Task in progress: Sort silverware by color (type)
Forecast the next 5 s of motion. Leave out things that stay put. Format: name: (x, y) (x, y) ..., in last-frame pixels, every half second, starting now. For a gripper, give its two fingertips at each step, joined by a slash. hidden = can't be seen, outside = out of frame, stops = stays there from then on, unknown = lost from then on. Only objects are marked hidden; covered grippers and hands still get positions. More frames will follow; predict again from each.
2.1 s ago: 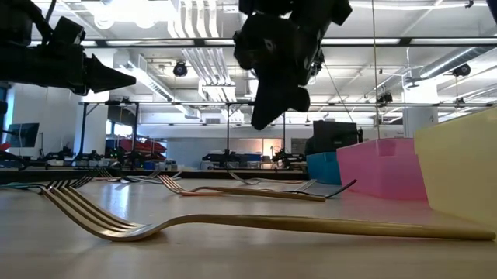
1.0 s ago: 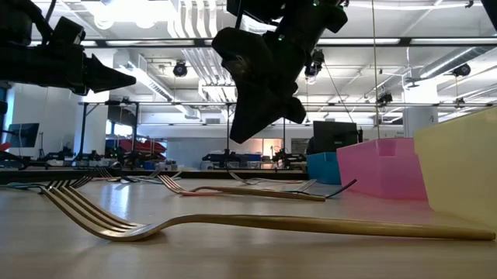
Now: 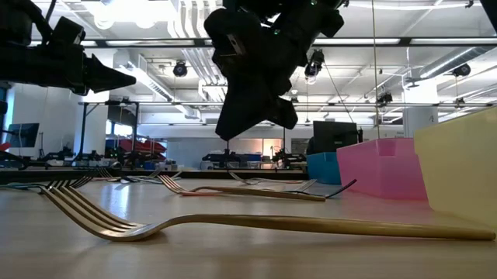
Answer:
gold fork: (242, 191) (242, 191) (242, 191) (242, 190) (242, 190) (241, 190) (241, 190) (243, 190) (248, 190) (296, 124) (387, 75)
robot's right gripper: (223, 134)/(226, 136) (225, 143)/(229, 145) (225, 143)/(228, 145) (221, 145)/(234, 153) (244, 184)/(257, 189) (244, 179)/(256, 185) (252, 180)/(263, 183) (260, 198)/(270, 199) (269, 200)/(270, 200) (276, 133)/(277, 133) (412, 57)/(411, 57)

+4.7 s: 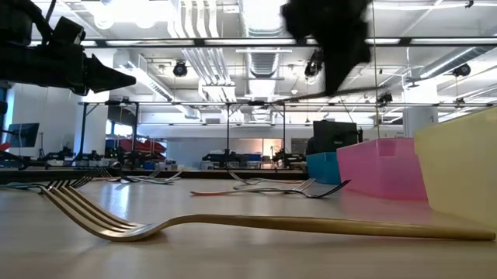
gold fork: (317, 95) (419, 78) (447, 106) hidden hidden hidden hidden hidden hidden hidden hidden
robot's right gripper: (333, 96)/(333, 96) (460, 78)/(459, 78) (475, 104)/(475, 104) (435, 75)/(436, 79) (346, 72)/(350, 73) (299, 130)/(303, 130) (287, 170)/(289, 170) (290, 177)/(295, 177) (296, 188)/(300, 187) (306, 216)/(310, 213) (306, 200)/(306, 200)

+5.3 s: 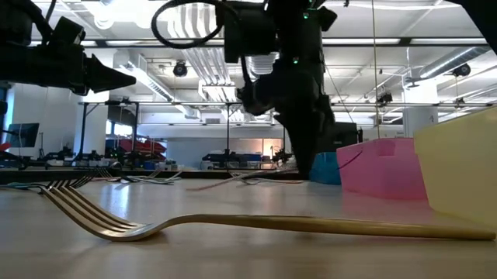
black fork: (303, 169) (321, 145) (378, 102) hidden hidden hidden hidden hidden hidden hidden hidden
silver fork with pink handle: (250, 174) (211, 181) (198, 192) stops
robot's right gripper: (308, 172)/(308, 172) (335, 145)/(335, 145) (390, 100)/(390, 100) outside outside (413, 71)/(410, 79) (276, 93)/(275, 94) (252, 136)/(250, 134) (213, 142)/(213, 142) (214, 171)/(213, 169) (221, 195)/(221, 192)

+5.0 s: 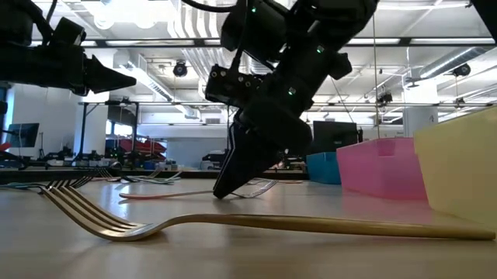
silver fork with pink handle: (198, 192) (200, 192) (195, 195) (206, 180) (217, 165) hidden hidden hidden hidden hidden hidden
robot's right gripper: (221, 195)/(221, 192) (223, 197)/(223, 196) (217, 195)/(217, 195) (223, 200)/(223, 200) (226, 165)/(226, 165) (309, 119)/(309, 119) (347, 121)/(347, 121) (356, 137)/(357, 137) (331, 123)/(333, 126) (317, 93)/(318, 100) (290, 134)/(291, 141)

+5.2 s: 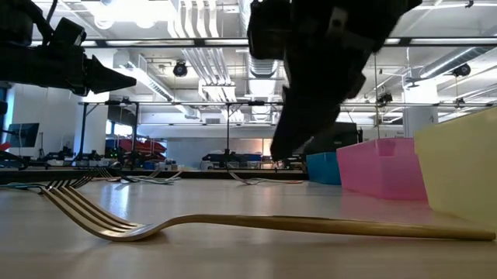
gold fork: (267, 221) (267, 221) (267, 221) (273, 219) (280, 50) (373, 68) (436, 126) hidden hidden hidden hidden
robot's right gripper: (276, 155)/(276, 160) (246, 185)/(249, 191) (239, 241)/(244, 234) (250, 252)/(251, 251) (265, 60)/(265, 60) (387, 92)/(387, 92) (436, 127)/(436, 127) (392, 101)/(394, 102) (273, 92)/(271, 91) (274, 149)/(274, 147) (272, 163)/(272, 162)

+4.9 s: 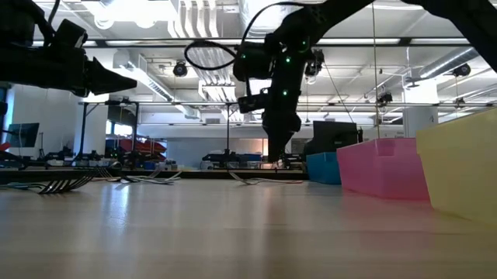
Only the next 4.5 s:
silver fork with pink handle: (268, 181) (268, 181) (268, 181) (276, 170) (301, 117) (349, 136) hidden hidden hidden hidden
robot's right gripper: (273, 160)/(273, 159) (272, 171)/(272, 170) (270, 187)/(270, 185) (267, 174)/(267, 173) (300, 117)/(300, 117) (362, 137)/(363, 137) (318, 130)/(323, 133) (271, 141)/(277, 143) (260, 162)/(266, 162) (265, 179)/(270, 178)

